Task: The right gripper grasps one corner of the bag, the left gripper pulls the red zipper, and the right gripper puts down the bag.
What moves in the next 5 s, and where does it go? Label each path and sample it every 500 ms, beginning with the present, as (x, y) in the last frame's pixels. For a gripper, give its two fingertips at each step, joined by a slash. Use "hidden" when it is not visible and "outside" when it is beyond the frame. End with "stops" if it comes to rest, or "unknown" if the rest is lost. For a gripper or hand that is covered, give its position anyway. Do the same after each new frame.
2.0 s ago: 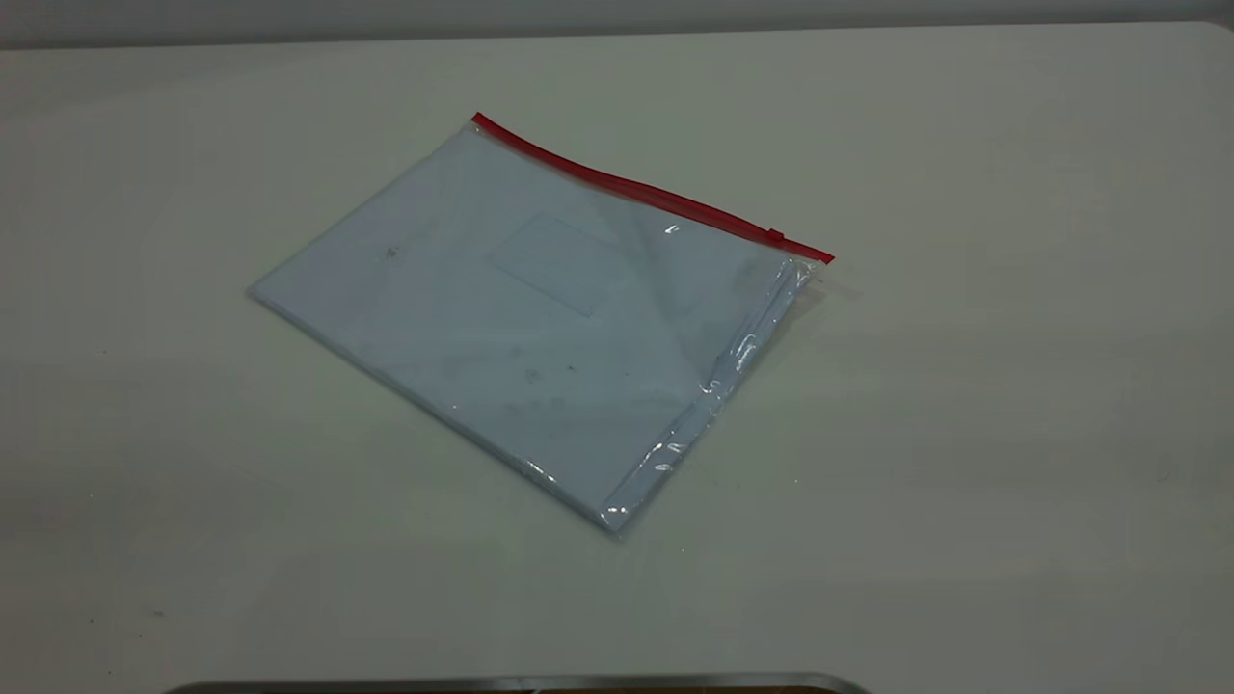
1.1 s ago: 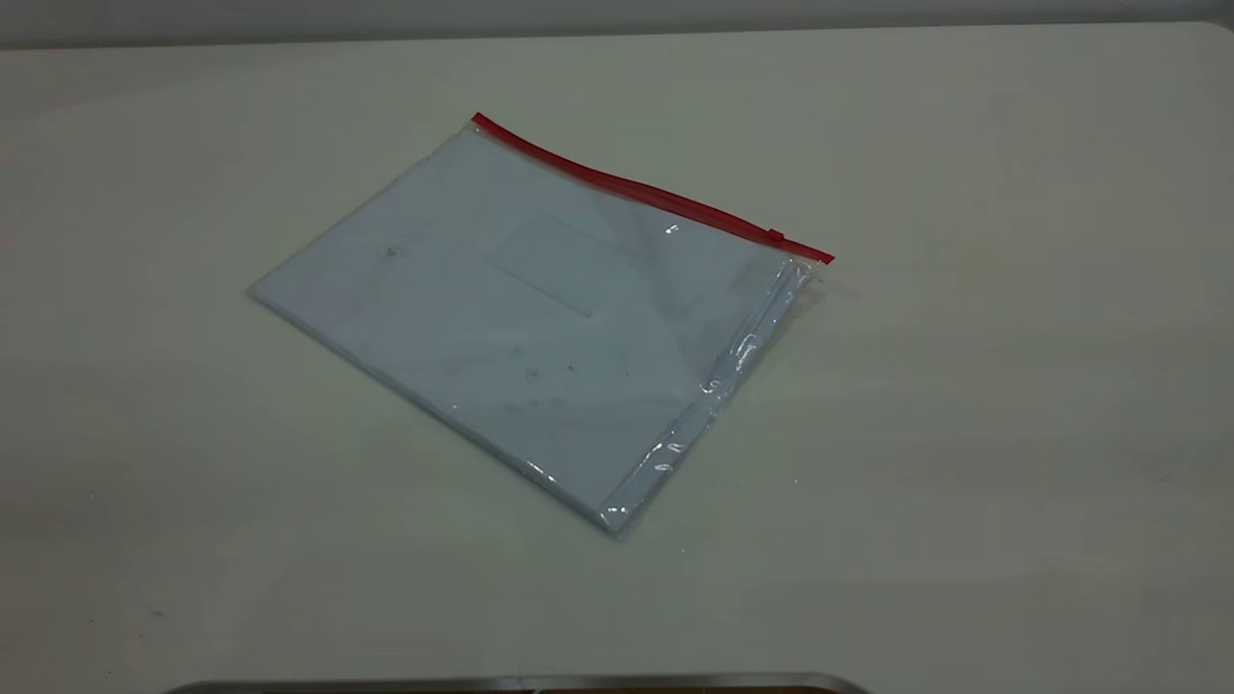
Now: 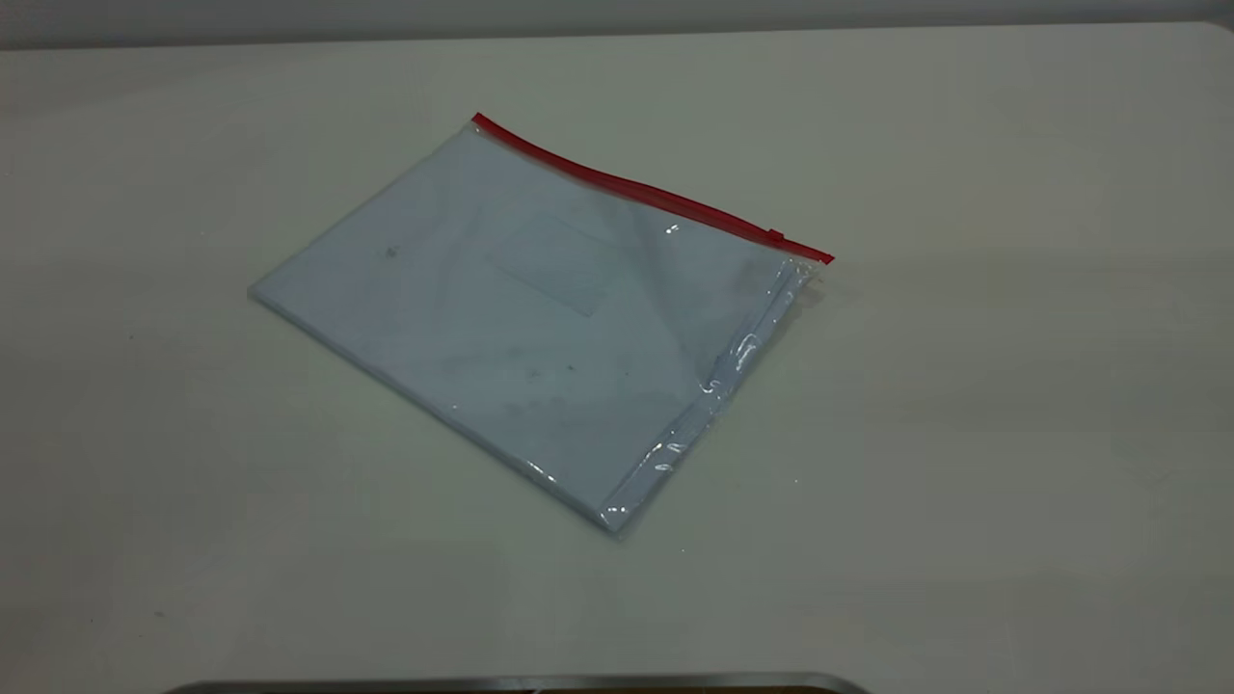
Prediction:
clear plastic bag with red zipper: (548, 310) (548, 310) (548, 310) (548, 310) (541, 312) (523, 321) (530, 333) (466, 378) (442, 393) (446, 378) (452, 358)
robot's left gripper: outside outside outside outside outside outside (448, 67)/(481, 67) (615, 97)/(628, 106) (621, 117)/(629, 124) (620, 128)/(626, 138) (620, 128)/(626, 138)
robot's right gripper: outside (1221, 68)/outside (940, 172)/(986, 193) (848, 240)/(882, 261) (735, 277)/(768, 290) (673, 312)/(675, 313) (714, 219)/(716, 217) (628, 268)/(629, 266) (623, 265)/(624, 263) (622, 260)/(623, 258) (615, 213)/(617, 211)

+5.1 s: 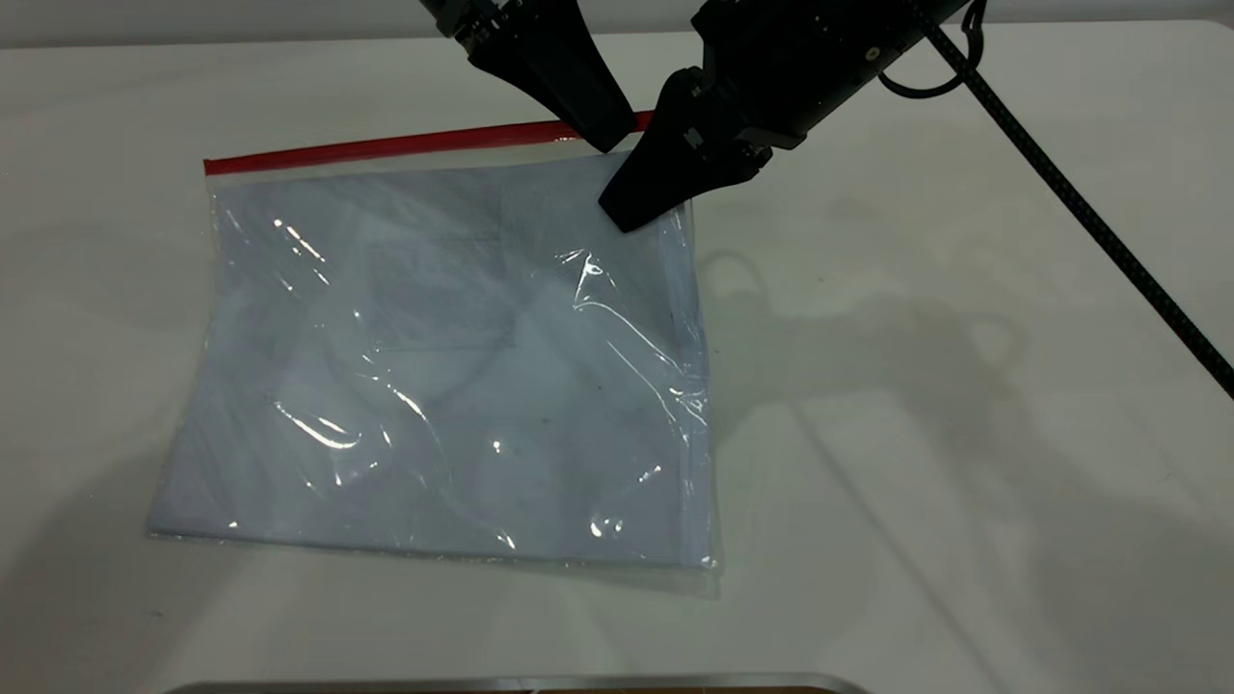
clear plastic bag with red zipper: (453, 353) (453, 351) (455, 351) (458, 352) (510, 331) (563, 282) (611, 226) (641, 180) (636, 162) (636, 214) (658, 348)
robot's left gripper: (620, 128)/(626, 138) (635, 118)/(641, 126) (636, 121)/(640, 125) (626, 131)/(628, 134) (624, 124)/(625, 125) (560, 99)/(560, 100) (460, 133)/(461, 135) (345, 172)/(346, 174) (299, 182)/(300, 186) (279, 166)/(286, 171) outside
robot's right gripper: (614, 211)/(616, 209) (611, 208)/(613, 206) (611, 205)/(613, 204) (612, 205)/(614, 204) (631, 182)/(633, 181) (647, 115)/(649, 114) (669, 19)/(671, 18) outside outside outside (780, 170)/(796, 165)

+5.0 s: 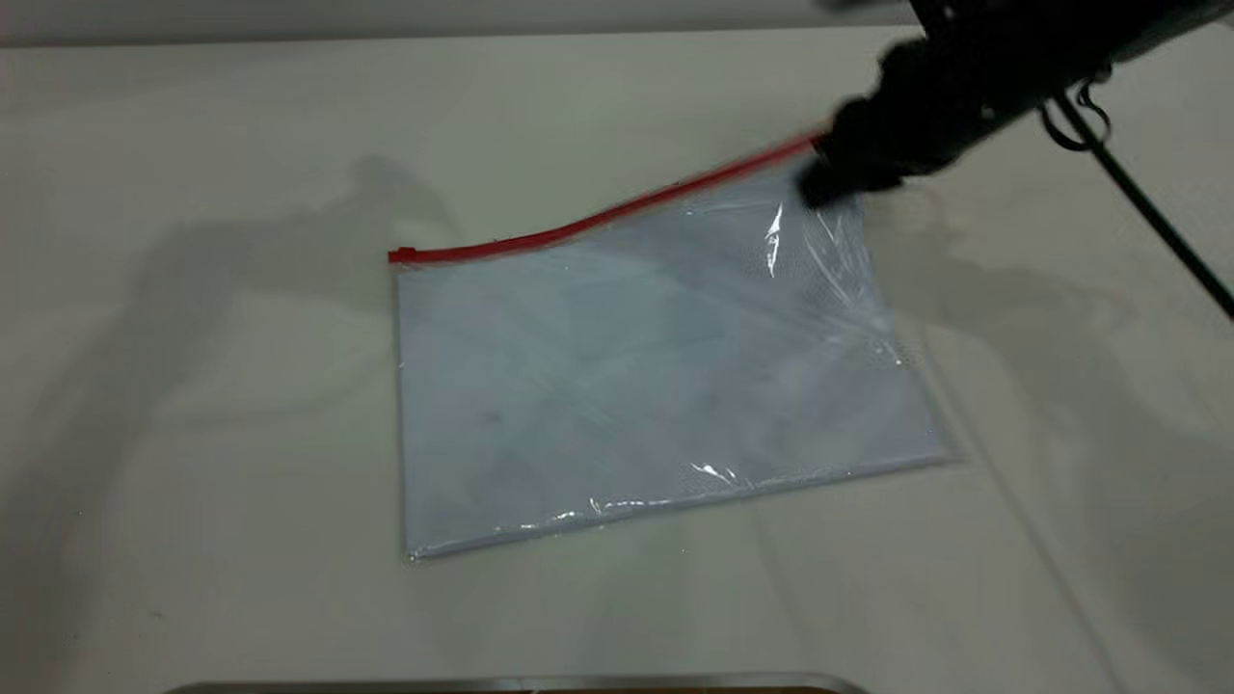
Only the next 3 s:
robot's right gripper: (794, 183)/(816, 176) (918, 5)/outside outside outside outside outside outside

